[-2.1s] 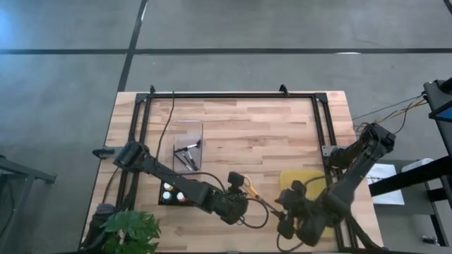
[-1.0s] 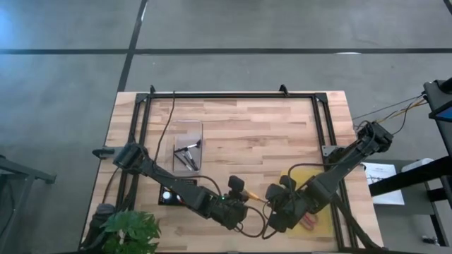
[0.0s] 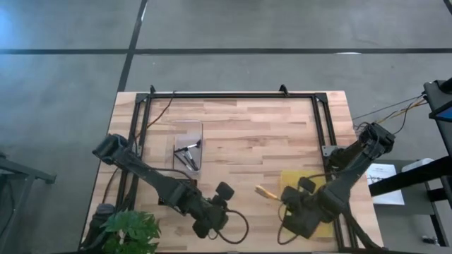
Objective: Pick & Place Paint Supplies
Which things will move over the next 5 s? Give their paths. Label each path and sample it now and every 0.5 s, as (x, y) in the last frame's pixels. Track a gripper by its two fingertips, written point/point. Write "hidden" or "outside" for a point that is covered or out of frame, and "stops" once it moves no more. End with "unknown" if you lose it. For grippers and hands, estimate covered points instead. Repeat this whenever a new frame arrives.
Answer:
yellow-handled scissors: (270, 195) (293, 197) (302, 197) (302, 195) (302, 194) (299, 190) stops
robot's left gripper: (231, 212)/(228, 217) (225, 191)/(223, 196) (211, 171)/(210, 177) (202, 171)/(202, 176) (199, 179)/(197, 185) (194, 177)/(192, 184) (191, 167)/(190, 172) (194, 156)/(193, 161) (186, 157)/(185, 162) stops
robot's right gripper: (285, 203)/(285, 203) (311, 215)/(311, 215) (318, 213)/(318, 213) (322, 203)/(322, 203) (319, 205)/(322, 201) (315, 208)/(323, 200) (311, 209)/(319, 200) (310, 210)/(317, 201) (307, 214)/(314, 205) (306, 215)/(313, 206) (306, 218)/(313, 209)

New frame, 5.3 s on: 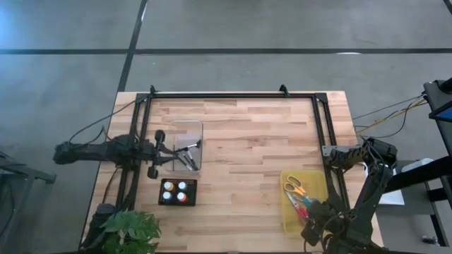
robot's right gripper: (305, 218)/(313, 209) (302, 217)/(309, 208) (300, 217)/(306, 207) (282, 210)/(287, 198) (254, 233)/(254, 219) (235, 229)/(229, 217) (237, 207)/(231, 196) (255, 192)/(250, 180) (270, 183)/(267, 171) (275, 173)/(273, 162) (281, 175)/(278, 163)

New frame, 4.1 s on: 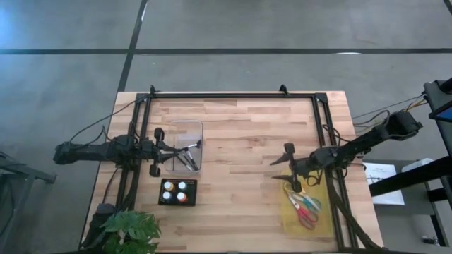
robot's right gripper: (271, 178)/(268, 166) (276, 173)/(274, 161) (283, 177)/(280, 166) (289, 177)/(285, 165) stops

